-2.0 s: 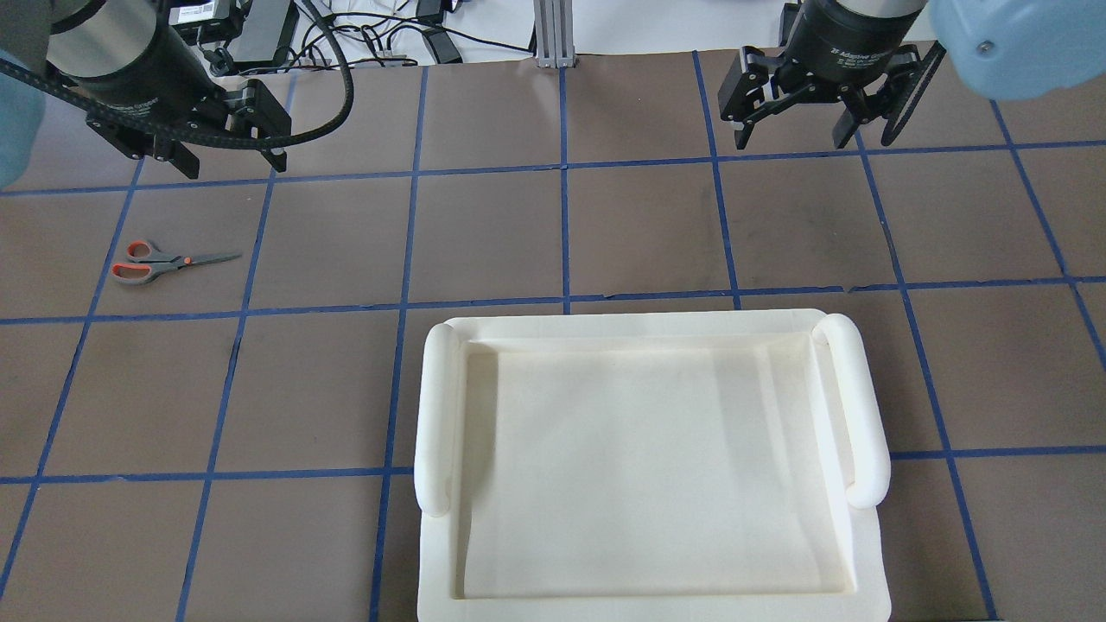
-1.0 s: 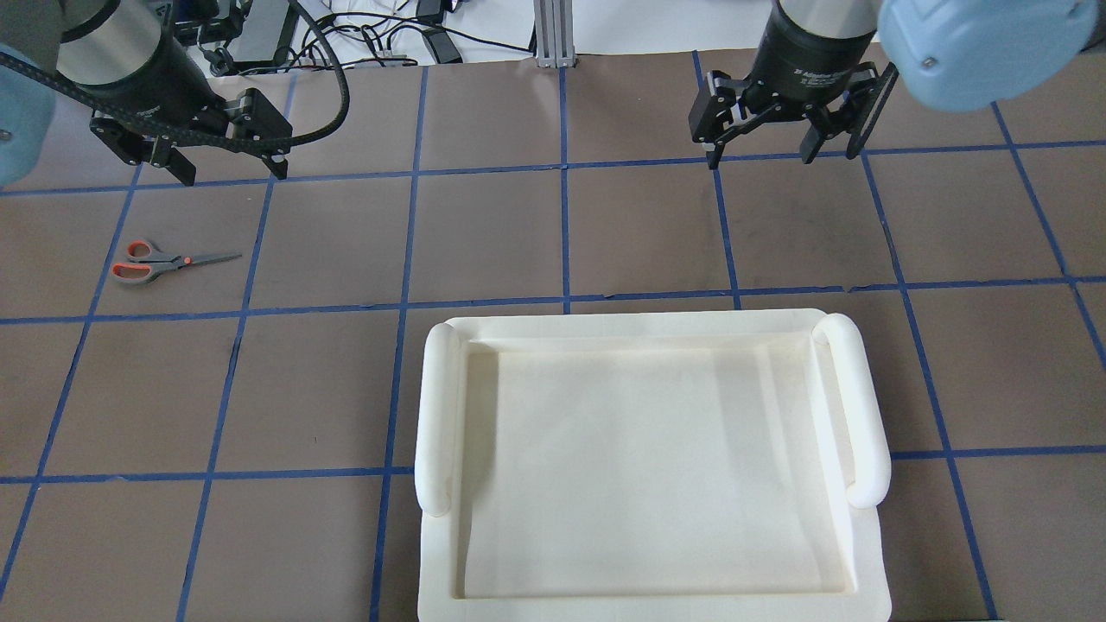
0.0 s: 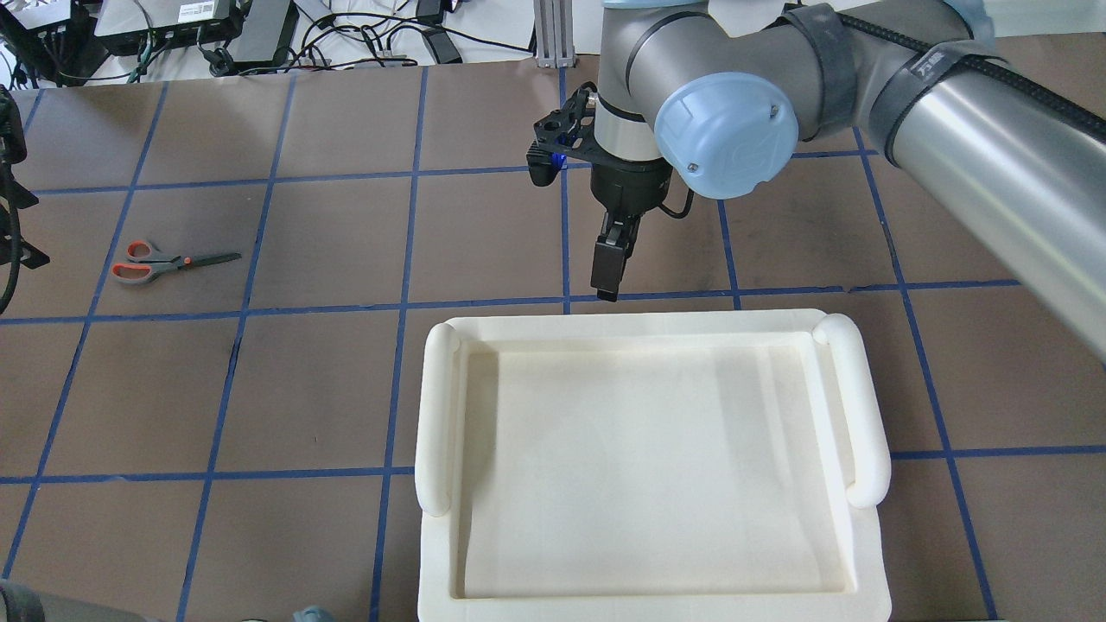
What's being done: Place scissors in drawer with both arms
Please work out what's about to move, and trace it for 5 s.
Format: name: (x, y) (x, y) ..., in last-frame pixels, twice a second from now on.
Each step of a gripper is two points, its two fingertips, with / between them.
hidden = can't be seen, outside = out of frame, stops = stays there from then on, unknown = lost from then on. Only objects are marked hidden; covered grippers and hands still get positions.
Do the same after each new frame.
orange and grey scissors: (171, 261) (171, 261) (171, 261) (171, 261) (171, 261) (171, 261) (171, 261) (169, 259) (159, 245) (156, 224) (145, 211)
wooden drawer with white handle: hidden hidden hidden hidden hidden hidden (615, 366) (613, 338) (613, 317) (613, 300) (613, 294)
robot's left gripper: (39, 212)/(48, 265) (74, 237)/(58, 291) (134, 247)/(125, 294) (143, 242)/(140, 287) (159, 236)/(151, 283) (170, 237)/(163, 281) (176, 243)/(170, 280) (179, 255)/(176, 273) (171, 247)/(168, 264) (165, 220)/(162, 238) (152, 202)/(147, 222)
robot's right gripper: (611, 300)/(629, 247) (631, 325)/(626, 271) (643, 330)/(634, 278) (636, 345)/(626, 292) (633, 352)/(622, 299) (625, 330)/(613, 276) (619, 301)/(606, 245) (617, 272)/(603, 215) (615, 250)/(600, 192) (618, 235)/(603, 177) (614, 217)/(599, 158)

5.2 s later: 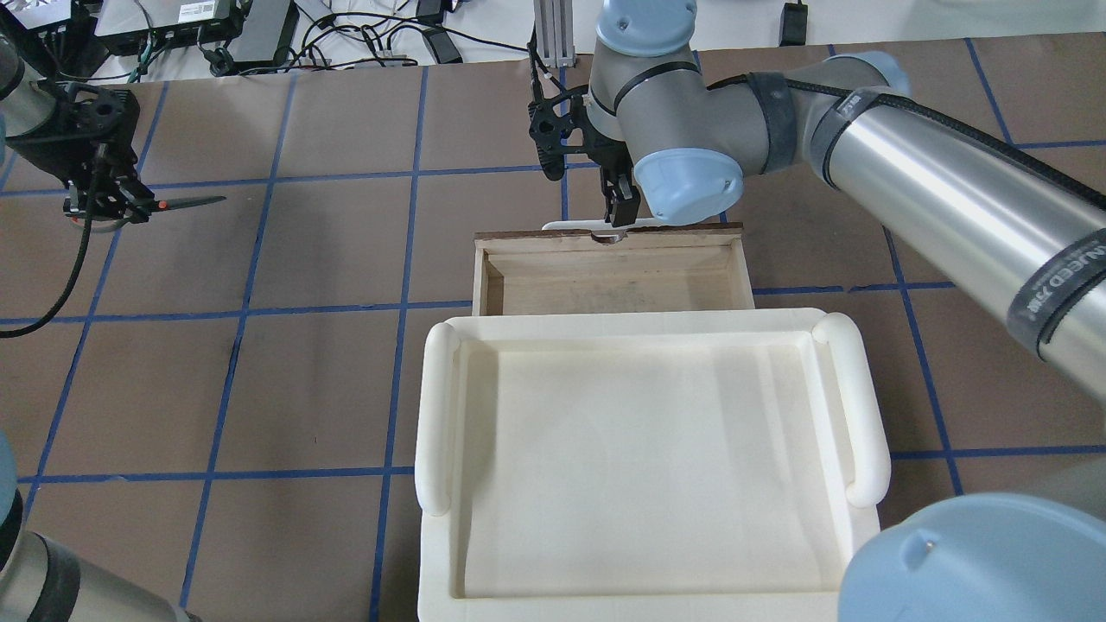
orange and grey scissors: (142, 207) (156, 190) (156, 190) (160, 191) (167, 192) (218, 191) (324, 195) (432, 211) (515, 237) (563, 257) (578, 274)
robot's left gripper: (153, 198)/(147, 218) (165, 187)/(159, 208) (165, 185)/(159, 207) (172, 188)/(167, 209) (173, 189)/(169, 210) (222, 187)/(220, 207) (334, 191)/(338, 210) (442, 206)/(447, 226) (514, 231)/(521, 252) (559, 250)/(565, 272) (581, 273)/(587, 295)
robot's right gripper: (612, 212)/(597, 153) (617, 217)/(603, 159) (625, 235)/(609, 180) (624, 225)/(606, 169) (671, 164)/(658, 99) (758, 161)/(775, 92) (821, 171)/(879, 116) (832, 177)/(926, 152) (839, 179)/(938, 160) stops

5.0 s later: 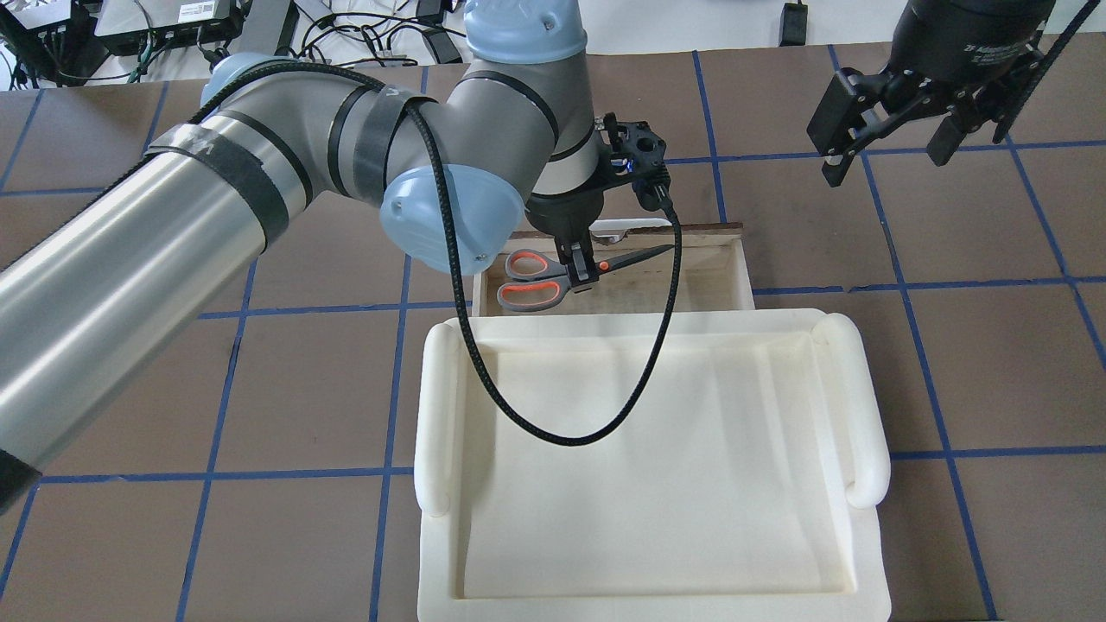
orange and grey scissors: (579, 275) (591, 290) (595, 298) (600, 308) stops
robot's left gripper: (581, 274)/(588, 296) (590, 289)/(596, 310) (594, 295)/(600, 317) (577, 267)/(593, 329) (472, 206)/(494, 271) (311, 126)/(356, 181) (267, 131)/(331, 171) (200, 159)/(276, 179) (182, 201)/(267, 202) (189, 208)/(276, 200) (236, 210)/(323, 200)
robot's right gripper: (836, 178)/(934, 159) (839, 179)/(937, 159) (838, 180)/(936, 160) (837, 180)/(935, 160) (834, 177)/(933, 157) (830, 161)/(929, 144) (810, 151)/(909, 143) (808, 152)/(907, 145) stops

